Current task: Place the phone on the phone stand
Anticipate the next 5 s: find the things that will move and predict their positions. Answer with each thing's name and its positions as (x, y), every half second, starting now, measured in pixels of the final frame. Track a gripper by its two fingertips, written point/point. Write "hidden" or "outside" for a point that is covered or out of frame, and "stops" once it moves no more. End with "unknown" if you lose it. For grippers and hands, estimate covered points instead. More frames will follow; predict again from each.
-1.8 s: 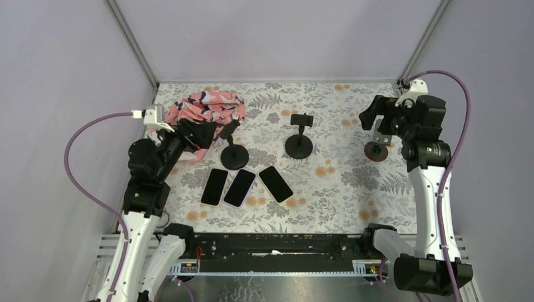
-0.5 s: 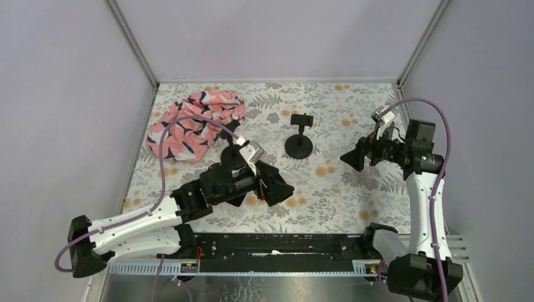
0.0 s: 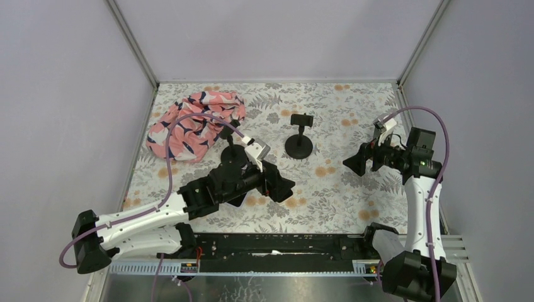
black phone with cream case: (275, 184) (275, 184) (275, 184) (275, 184) (275, 184) (276, 184) (276, 184) (276, 184) (288, 177) (302, 173) (316, 175)
robot's left gripper: (279, 168)/(295, 183) (273, 176)/(289, 182) (265, 174)/(284, 167) (265, 180)/(286, 171) (269, 182)/(291, 176) (266, 186)/(287, 181) (264, 188)/(285, 182) (265, 187)/(283, 183) (276, 175)/(295, 177) (293, 171)/(311, 179) (308, 170)/(325, 180)
robot's right gripper: (344, 161)/(359, 150) (343, 164)/(358, 154) (345, 164)/(363, 152) (347, 164)/(365, 153) (347, 164)/(365, 154) (347, 164)/(365, 154) (346, 165)/(364, 155) (346, 165)/(363, 156) (339, 165)/(352, 156) (337, 154)/(345, 153) (326, 157)/(332, 158)

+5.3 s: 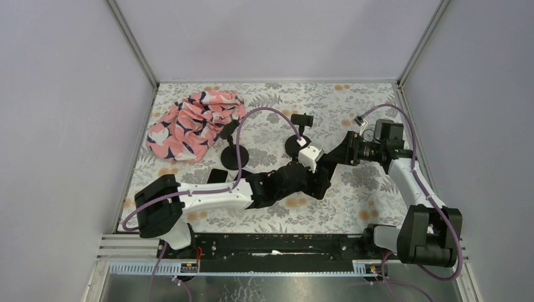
black phone with cream case: (324, 178) (325, 177) (333, 169) (343, 159) (352, 153) (341, 165) (333, 175) (330, 179) (320, 183) (306, 184) (303, 185)
robot's left gripper: (313, 172)/(330, 182) (319, 171)/(327, 176) (308, 171)/(324, 182) (293, 178)/(309, 189) (299, 182)/(312, 198) (317, 177)/(325, 193) (330, 181)/(332, 188) (332, 187)/(332, 189) (318, 190)/(319, 192) (304, 191)/(304, 193) (301, 193)/(302, 194)
robot's right gripper: (323, 158)/(329, 159) (324, 159)/(324, 159) (325, 158)/(325, 159) (344, 143)/(345, 142) (349, 139)/(350, 137) (334, 159)/(334, 157) (331, 164)/(331, 162) (329, 166)/(330, 164) (333, 162)/(341, 144) (367, 132)/(390, 134) (378, 136)/(401, 142)

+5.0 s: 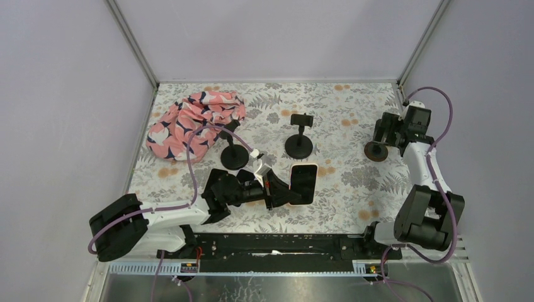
phone stand with round wooden base: (379, 141) (379, 141) (379, 141) (380, 140) (380, 140) (380, 140) (377, 139) (356, 131) stops
robot's right gripper: (379, 136)/(403, 142) (372, 132)/(395, 138) (372, 128)/(393, 133) (372, 131)/(395, 134) (373, 130)/(395, 128) (370, 136)/(390, 133) (372, 133)/(388, 132) (352, 124)/(369, 126) (356, 125)/(373, 129) (355, 124)/(378, 127) (343, 126)/(364, 112)

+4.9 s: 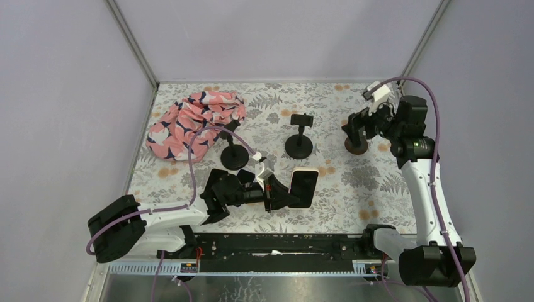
black phone with cream case: (303, 188) (302, 188) (303, 190) (307, 189) (310, 189) (355, 136) (371, 115) (368, 118) (366, 119) stops
robot's left gripper: (300, 196)/(301, 198) (297, 194)/(297, 195) (300, 198)/(300, 199) (304, 196)/(304, 197) (300, 180)/(306, 199) (278, 175)/(286, 196) (277, 178)/(286, 199) (279, 179)/(287, 199) (280, 179)/(289, 199) (284, 179)/(292, 198) (287, 178)/(295, 197)
robot's right gripper: (342, 127)/(363, 113) (325, 175)/(327, 152) (316, 185)/(314, 168) (310, 184)/(309, 178) (313, 181)/(312, 179) (359, 127)/(360, 125) (375, 105)/(376, 103) (372, 110)/(373, 109) (370, 110)/(371, 108) (368, 112)/(369, 110) (367, 115)/(369, 111)

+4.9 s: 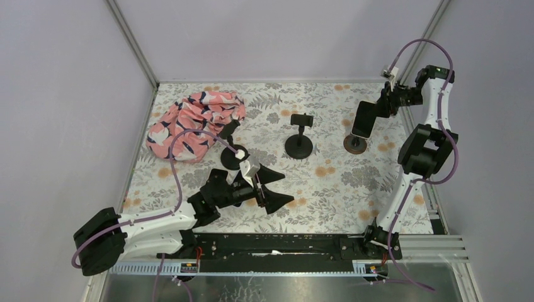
robot's right gripper: (367, 115)/(369, 111) (369, 115)/(371, 111) (370, 113)/(372, 109) (369, 113)/(374, 107) (368, 113)/(374, 106) (371, 109)/(380, 101) (378, 106)/(393, 101) (375, 110)/(390, 106) (365, 127)/(379, 126) (374, 112)/(386, 122) (376, 111)/(380, 127)

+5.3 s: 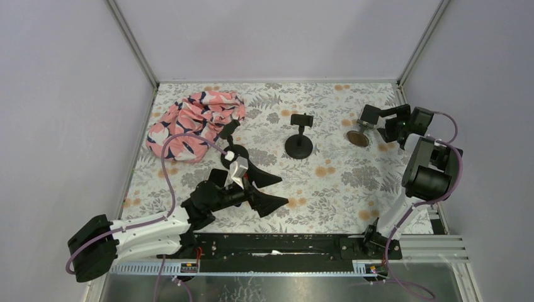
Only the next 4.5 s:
black phone with cream case: (370, 115) (370, 115) (370, 114) (368, 112) (363, 111) (356, 113) (353, 118) (338, 131) (324, 142) (317, 149)
phone stand with round wooden base: (362, 131) (362, 131) (363, 130) (363, 129) (362, 132) (360, 140) (362, 147) (353, 160) (344, 167) (337, 172)
robot's left gripper: (283, 180)/(289, 200) (286, 179)/(293, 198) (288, 177)/(295, 196) (289, 178)/(296, 196) (289, 178)/(296, 196) (291, 179)/(298, 196) (312, 174)/(323, 186) (317, 152)/(326, 161) (317, 153)/(322, 161) (322, 159)/(322, 160)
robot's right gripper: (377, 111)/(379, 128) (374, 116)/(376, 133) (369, 116)/(368, 127) (368, 114)/(367, 116) (363, 111)/(363, 113) (356, 118)/(357, 119) (354, 124)/(355, 124) (345, 137)/(346, 136) (328, 153)/(328, 151) (323, 157)/(323, 156)

